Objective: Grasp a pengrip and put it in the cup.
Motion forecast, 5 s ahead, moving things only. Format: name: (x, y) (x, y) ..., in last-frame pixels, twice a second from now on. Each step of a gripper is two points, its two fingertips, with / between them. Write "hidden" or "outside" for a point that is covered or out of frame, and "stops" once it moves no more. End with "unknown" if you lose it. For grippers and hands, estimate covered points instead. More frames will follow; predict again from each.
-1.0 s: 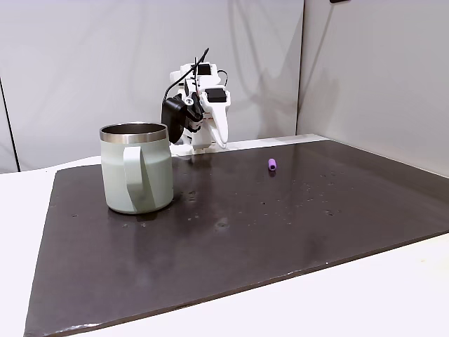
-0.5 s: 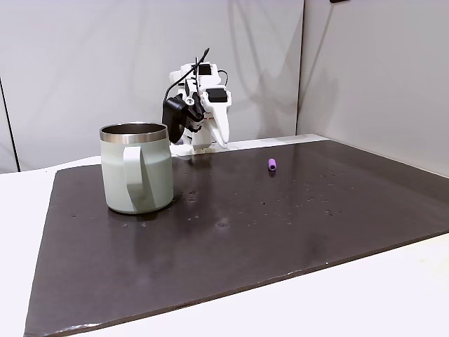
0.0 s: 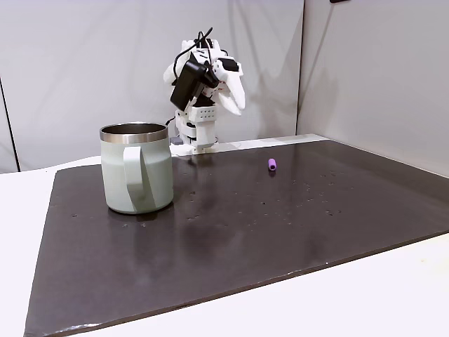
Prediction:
purple pen grip: (272, 164) (272, 164) (272, 164) (272, 164) (272, 164) (272, 164) (269, 151) (262, 129) (215, 92) (167, 67) (134, 60)
white robot gripper: (239, 114)/(243, 108) (257, 104)/(263, 99) (256, 108)/(280, 101) (253, 137)/(283, 137) (256, 164)/(287, 165) (259, 168)/(285, 168) (260, 154)/(278, 153) (259, 131)/(271, 131) (210, 98)/(224, 96) (168, 75)/(176, 71) (136, 72)/(143, 64)

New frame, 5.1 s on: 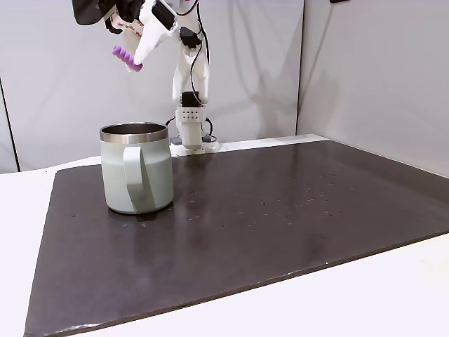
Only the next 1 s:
purple pen grip: (128, 58) (135, 100) hidden
white robot gripper: (130, 71)/(137, 63) (138, 110)/(145, 104) (138, 113)/(163, 89)

